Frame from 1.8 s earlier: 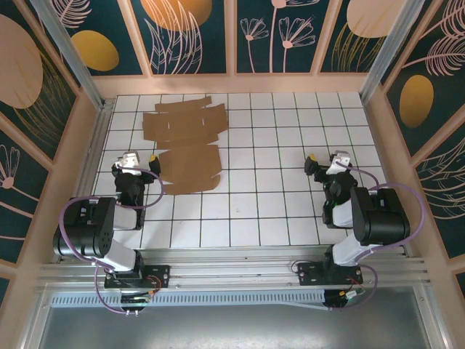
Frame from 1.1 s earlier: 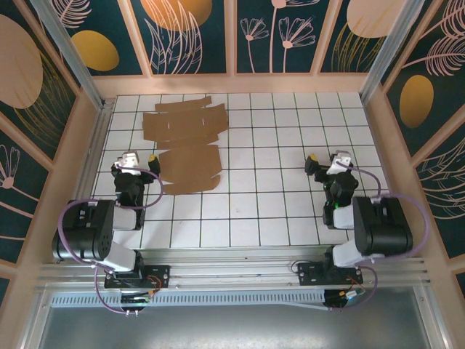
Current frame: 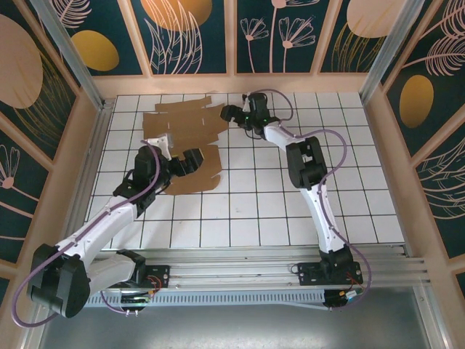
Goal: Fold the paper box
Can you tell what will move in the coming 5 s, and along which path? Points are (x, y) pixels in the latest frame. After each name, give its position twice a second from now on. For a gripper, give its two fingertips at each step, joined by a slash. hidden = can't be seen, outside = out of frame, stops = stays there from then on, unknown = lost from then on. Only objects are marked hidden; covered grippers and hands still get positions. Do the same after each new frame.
brown cardboard box: (186, 144) (186, 144) (209, 147) (232, 153) (232, 151) (234, 145) (230, 134) (229, 130) (229, 132) stops
robot's left gripper: (179, 157)/(199, 152) (175, 158)/(196, 152) (152, 122)/(174, 113) (189, 94)/(204, 105) (201, 115)/(206, 122) (202, 116)/(202, 116) (201, 110)/(201, 110) (207, 111)/(207, 111) (207, 109)/(207, 109) (208, 113)/(208, 114) (210, 115)/(210, 116)
robot's right gripper: (222, 113)/(235, 119) (218, 120)/(224, 123) (241, 120)/(241, 120) (263, 121)/(263, 121) (262, 120)/(262, 119) (258, 117)/(261, 115) (271, 112)/(279, 120) (231, 98)/(235, 110) (228, 97)/(232, 113) (234, 91)/(236, 107) (234, 91)/(235, 104)

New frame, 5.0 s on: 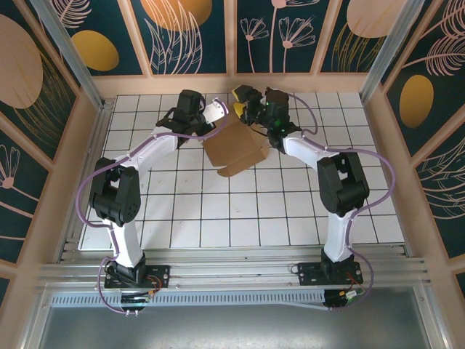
robot's left gripper: (210, 115)/(210, 116) (209, 110)/(215, 119) (189, 90)/(209, 92) (191, 118)/(202, 107) (194, 122)/(202, 113) (201, 124)/(208, 114) (204, 116)/(207, 112) (201, 117)/(206, 112) (192, 122)/(203, 111) (177, 146)/(186, 137) (189, 143)/(199, 136)
robot's right gripper: (234, 91)/(235, 104) (233, 99)/(234, 102) (238, 105)/(238, 105) (237, 105)/(237, 106) (237, 107)/(237, 107) (236, 107)/(236, 108) (234, 106)/(236, 112) (223, 105)/(226, 112) (221, 111)/(221, 112) (221, 104)/(221, 105) (226, 103)/(226, 104)

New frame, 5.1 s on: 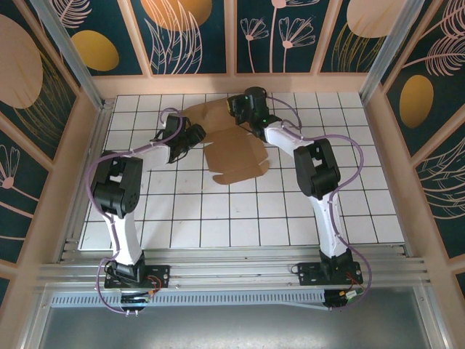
brown cardboard box: (228, 138) (235, 142) (238, 145) (242, 146) (243, 145) (243, 142) (244, 140) (246, 139) (248, 140) (251, 143) (250, 146)
robot's left gripper: (190, 141)/(200, 133) (201, 140)/(208, 134) (208, 139)/(211, 137) (223, 141)/(228, 138) (215, 143)/(225, 140) (174, 118)/(191, 118) (187, 134)/(201, 135) (203, 133)/(203, 133) (221, 138)/(221, 138) (228, 138)/(234, 138) (220, 134)/(235, 136)
robot's right gripper: (229, 102)/(229, 103) (233, 102)/(233, 103) (237, 104)/(237, 104) (235, 105)/(235, 106) (237, 106)/(237, 106) (237, 106)/(237, 107) (237, 106)/(237, 107) (234, 103)/(234, 103) (234, 107)/(234, 107) (243, 112)/(243, 113) (244, 114)/(244, 115)

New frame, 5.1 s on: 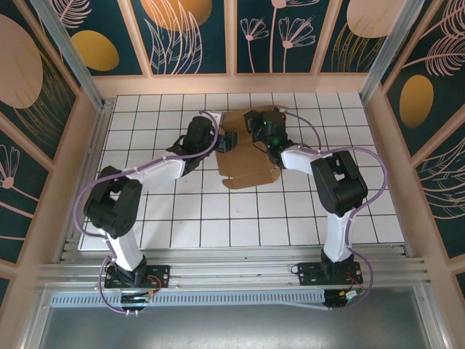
brown cardboard box: (249, 146) (248, 146) (249, 146) (250, 145) (249, 145) (246, 144) (239, 142) (236, 146) stops
robot's left gripper: (219, 132)/(234, 135) (193, 127)/(209, 131) (214, 131)/(224, 137) (221, 130)/(228, 132) (221, 128)/(231, 131) (220, 123)/(222, 123) (215, 122)/(216, 122) (214, 124)/(217, 125) (205, 136)/(214, 137) (193, 118)/(205, 114) (204, 113)/(217, 108)
robot's right gripper: (245, 115)/(245, 115) (246, 115)/(246, 115) (245, 115)/(245, 115) (246, 115)/(246, 116) (246, 115)/(246, 116) (244, 117)/(244, 118) (242, 122)/(243, 129) (255, 126)/(261, 133) (272, 126)/(285, 131) (258, 98)/(271, 105) (251, 111)/(264, 118)

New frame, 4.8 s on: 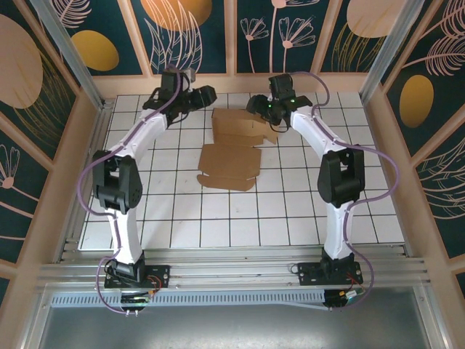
robot's left gripper: (200, 99)/(213, 95) (208, 121)/(220, 116) (212, 122)/(220, 118) (211, 122)/(220, 118) (210, 121)/(219, 118) (209, 122)/(219, 118) stops
robot's right gripper: (250, 108)/(264, 115) (249, 114)/(258, 120) (248, 115)/(252, 118) (248, 115)/(257, 121) (266, 131)/(274, 139) (260, 134)/(266, 140) (251, 130)/(253, 132) (244, 133)/(246, 135) (246, 134)/(251, 138) (278, 119)/(296, 122) (261, 122)/(272, 120)

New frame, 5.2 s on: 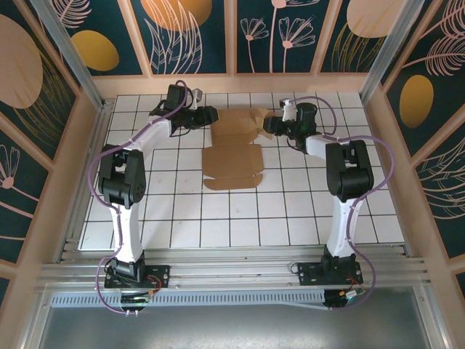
robot's right gripper: (263, 121)/(269, 121) (262, 129)/(267, 129) (263, 127)/(263, 127) (259, 128)/(260, 128) (252, 132)/(254, 133) (243, 146)/(247, 147) (242, 143)/(255, 143) (256, 144)/(274, 132) (245, 132)/(255, 122) (242, 139)/(254, 122) (258, 141)/(268, 120)

